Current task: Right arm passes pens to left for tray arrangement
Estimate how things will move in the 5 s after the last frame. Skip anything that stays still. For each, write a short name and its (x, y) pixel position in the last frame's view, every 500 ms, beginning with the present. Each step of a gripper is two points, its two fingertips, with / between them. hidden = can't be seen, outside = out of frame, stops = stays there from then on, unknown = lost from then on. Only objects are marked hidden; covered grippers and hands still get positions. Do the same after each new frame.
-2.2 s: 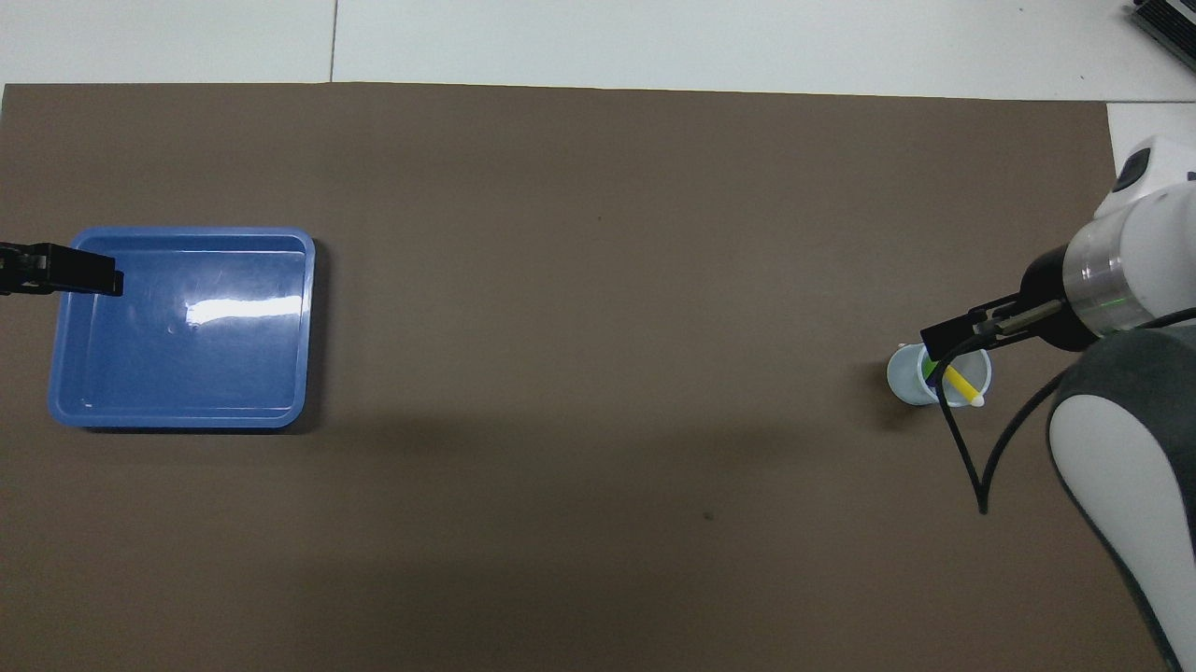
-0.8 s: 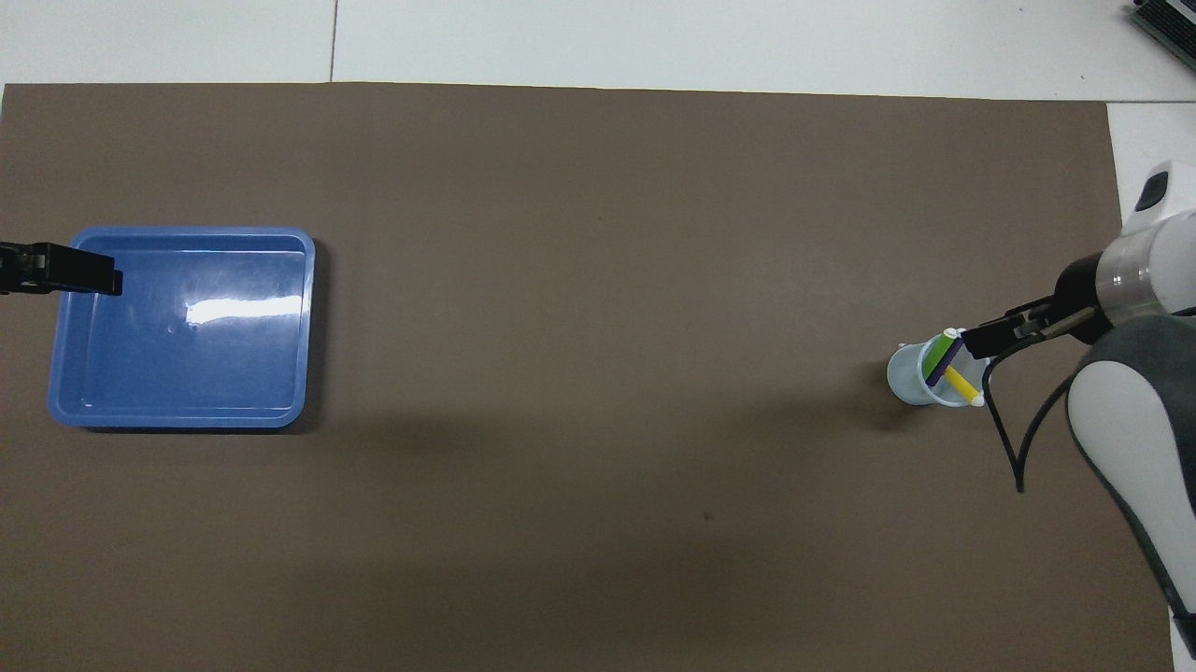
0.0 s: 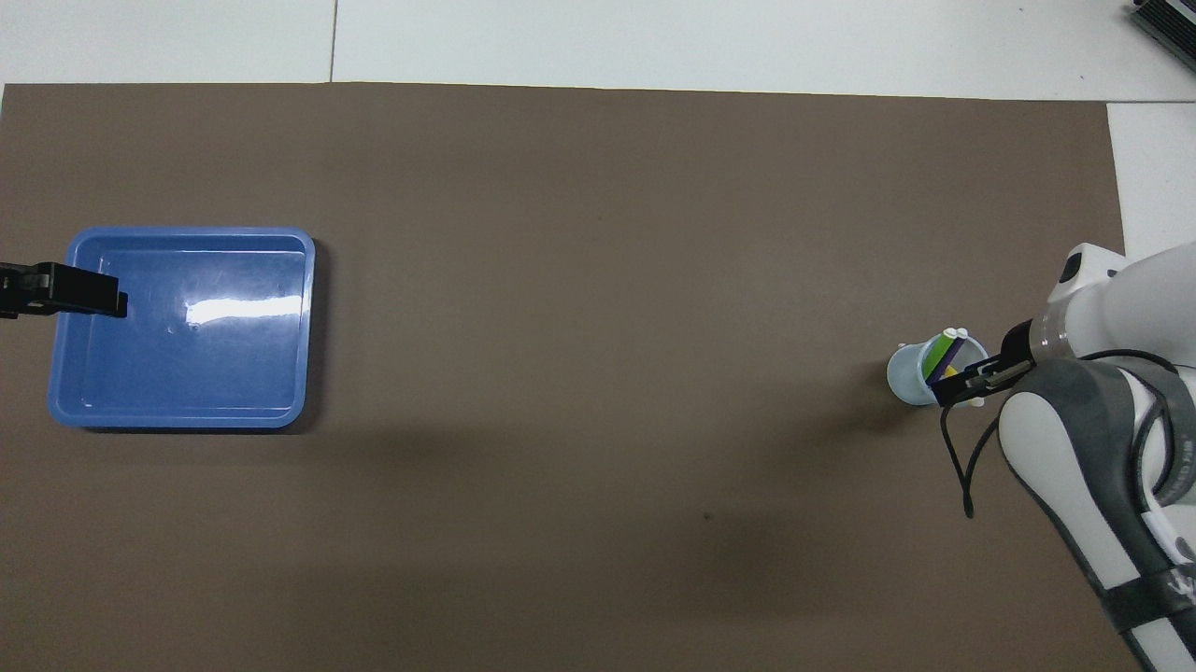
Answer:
yellow pen: (953, 379) (953, 379) (952, 379) (949, 378) (954, 370) (971, 350) (881, 331) (744, 331) (640, 346) (596, 364) (590, 370)
green pen: (938, 355) (938, 355) (938, 354) (938, 351) (936, 355) (931, 373) (949, 390) (949, 390) hidden (949, 390) (949, 390)
purple pen: (947, 358) (947, 358) (947, 363) (944, 377) (942, 385) (944, 383) (964, 388) hidden hidden (949, 357) (949, 357)
robot's left gripper: (116, 306)/(13, 308) (194, 358)/(106, 373) (342, 371)/(272, 410) (395, 353)/(353, 411) (388, 312)/(381, 385) (415, 321)/(411, 395) (424, 323)/(423, 398) (430, 325)/(432, 401) (490, 347)/(494, 426) (520, 349)/(529, 428) (562, 337)/(570, 414)
robot's right gripper: (1002, 371)/(942, 393) (998, 391)/(949, 407) (987, 396)/(949, 408) (975, 400)/(962, 405) (992, 396)/(979, 400) (1019, 377)/(1005, 383) (941, 359)/(926, 364) (774, 368)/(759, 370) (652, 390)/(637, 390) (618, 406)/(603, 407) (613, 411)/(597, 412)

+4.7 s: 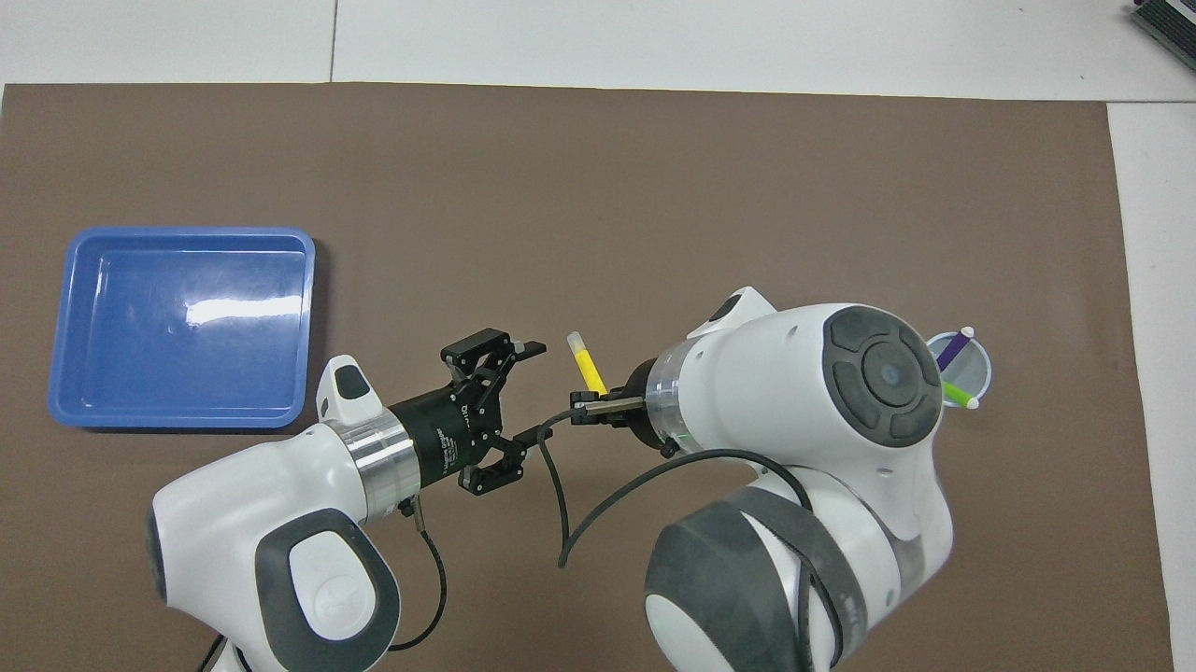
yellow pen: (589, 370) (591, 370) (592, 370) (592, 370) (592, 370) (591, 377) (591, 379) (591, 381) (591, 389) (517, 404) (420, 405)
robot's left gripper: (540, 343)/(547, 422) (573, 331)/(583, 407) (600, 333)/(609, 404) (613, 344)/(619, 407) (603, 338)/(611, 410) (609, 362)/(612, 387) (611, 371)/(612, 387) (612, 373)/(613, 388) (611, 375)/(612, 391) (566, 394)/(562, 407) (434, 400)/(423, 409)
robot's right gripper: (613, 411)/(597, 412) (615, 411)/(599, 412) (615, 412)/(599, 413) (615, 412)/(599, 412) (615, 412)/(599, 412) (615, 414)/(599, 414) (616, 411)/(601, 412) (624, 412)/(595, 413) (685, 401)/(604, 401) (835, 362)/(756, 381) (963, 364)/(894, 386)

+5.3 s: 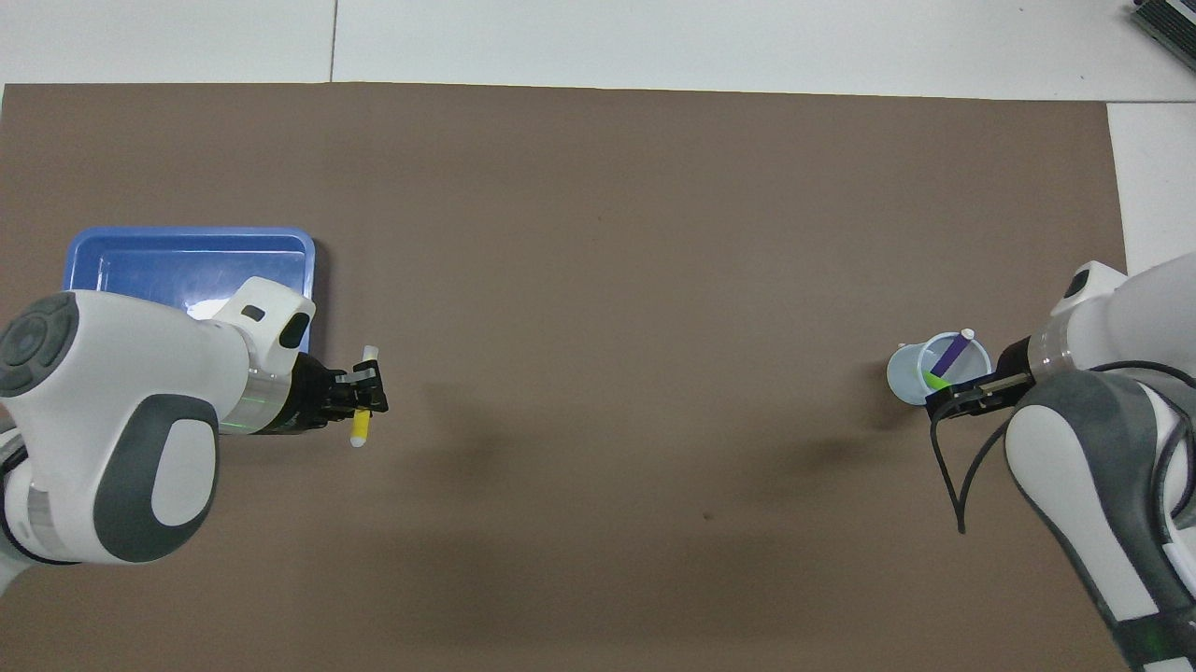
yellow pen: (364, 398) (237, 375) (224, 364) (218, 353) (236, 349) (245, 350) stops
green pen: (949, 390) (949, 390) (949, 390) (949, 390) (949, 390) (948, 385) (950, 371) (956, 353) (839, 330) (715, 313) (610, 348)
robot's left gripper: (378, 399)/(365, 405) (245, 382)/(229, 382) (211, 375)/(196, 373) (227, 360)/(213, 358) (248, 357)/(234, 355) (251, 359)/(238, 356) (261, 359)/(233, 354) (261, 359)/(225, 354) (265, 347)/(221, 347) (289, 327)/(251, 343) (405, 302)/(377, 350)
robot's right gripper: (987, 401)/(934, 412) (984, 412)/(943, 419) (986, 406)/(948, 414) (985, 401)/(948, 409) (984, 400)/(950, 407) (972, 403)/(959, 406) (995, 393)/(982, 397) (1015, 379)/(1000, 383) (873, 363)/(859, 362) (742, 350)/(729, 344) (634, 386)/(621, 379)

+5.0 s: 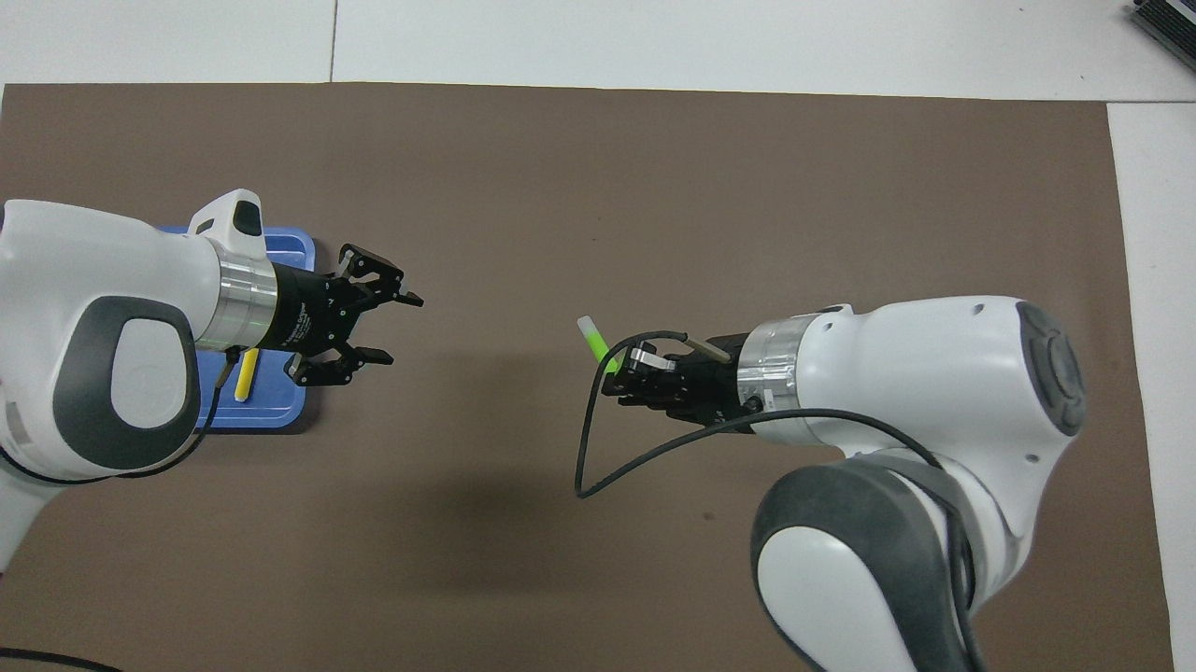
green pen: (602, 351) (587, 360) (587, 360) (591, 360) (591, 360) (587, 372) (582, 386) (570, 388) (538, 391) (409, 410) (292, 391)
robot's left gripper: (412, 299)/(386, 351) (442, 269)/(433, 346) (540, 302)/(539, 385) (594, 339)/(598, 421) (604, 348)/(606, 403) (607, 370)/(606, 393) (607, 377)/(605, 395) (597, 378)/(595, 396) (560, 383)/(555, 401) (427, 405)/(415, 418) (293, 395)/(278, 400)
robot's right gripper: (625, 392)/(613, 385) (608, 404)/(596, 397) (609, 404)/(597, 397) (611, 402)/(599, 395) (612, 404)/(599, 397) (615, 404)/(603, 397) (617, 402)/(605, 395) (631, 411)/(593, 388) (738, 410)/(666, 385) (896, 366)/(823, 386) (940, 352)/(893, 403)

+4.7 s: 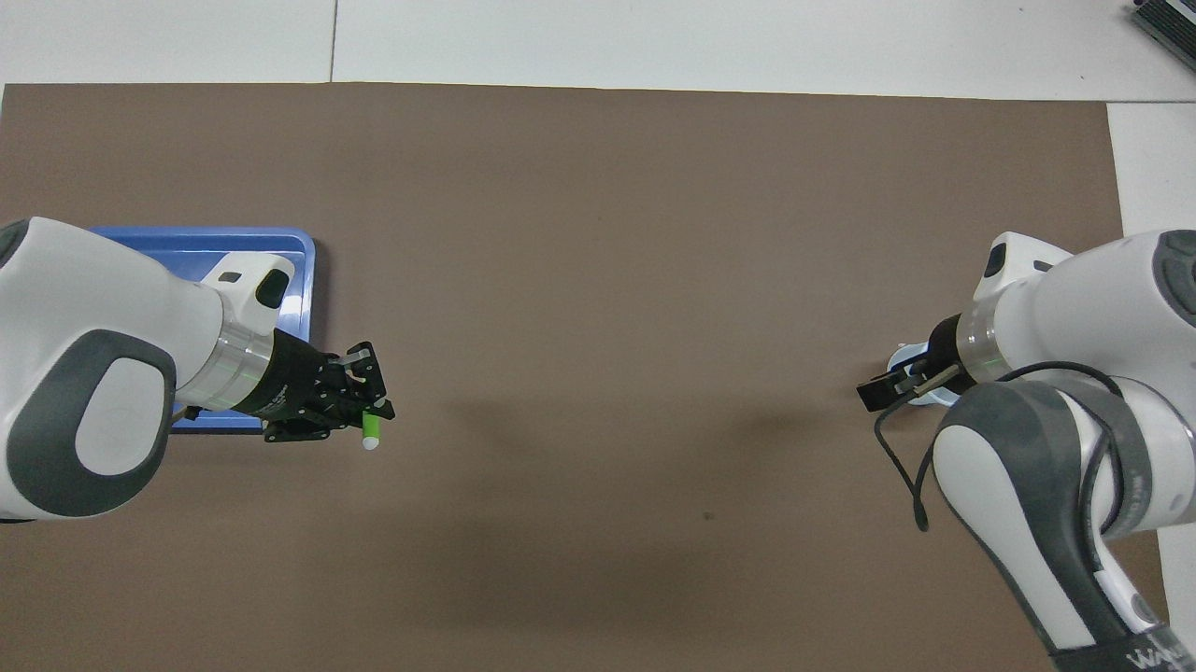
green pen: (370, 409) (244, 379) (124, 351) (137, 343) (158, 337) (182, 332) stops
purple pen: hidden hidden (933, 366) (933, 366) (933, 366) (933, 366) (933, 366) (934, 366) (943, 363) (973, 344) (964, 345)
robot's left gripper: (385, 408)/(372, 418) (228, 388)/(211, 390) (130, 364)/(112, 362) (138, 352)/(122, 350) (164, 347)/(148, 346) (186, 341)/(172, 340) (196, 342)/(153, 338) (201, 335)/(144, 337) (202, 315)/(142, 325) (230, 315)/(155, 328) (255, 319)/(181, 353)
robot's right gripper: (931, 359)/(868, 392) (939, 340)/(905, 405) (932, 336)/(916, 385) (928, 345)/(915, 388) (933, 346)/(921, 389) (940, 344)/(929, 380) (937, 349)/(927, 378) (935, 353)/(926, 380) (935, 357)/(931, 370) (983, 317)/(976, 331) (994, 321)/(984, 333)

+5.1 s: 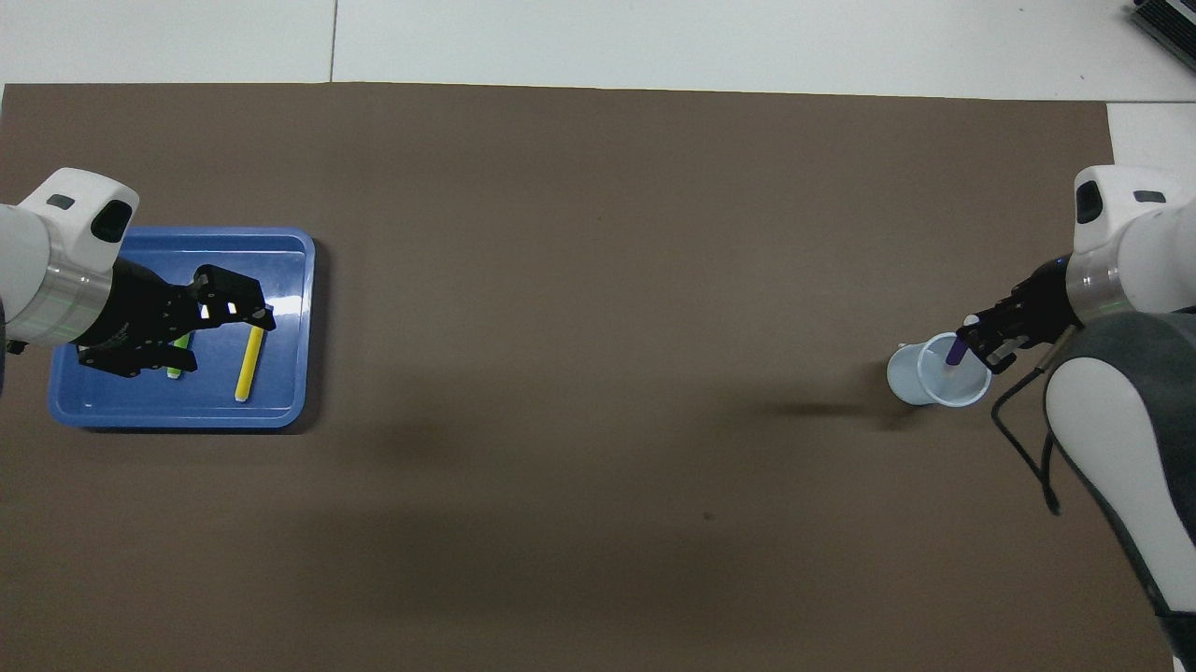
purple pen: (959, 347) (834, 357) (689, 311) (590, 288) (561, 302) (562, 302) (563, 303) (566, 308) (568, 309) (565, 312) (542, 319)
robot's left gripper: (267, 319)/(194, 358) (328, 304)/(280, 374) (381, 278)/(369, 367) (500, 285)/(509, 376) (535, 284)/(550, 371) (549, 277)/(564, 355) (561, 283)/(573, 343) (566, 295)/(569, 310) (566, 295)/(569, 310) (566, 295)/(569, 311) (541, 302)/(542, 317)
robot's right gripper: (977, 324)/(966, 336) (867, 333)/(853, 334) (734, 303)/(725, 291) (632, 302)/(629, 288) (594, 318)/(592, 304) (596, 318)/(594, 303) (597, 317)/(595, 303) (602, 319)/(599, 305) (602, 319)/(599, 305) (610, 337)/(598, 284) (694, 361)/(645, 317)

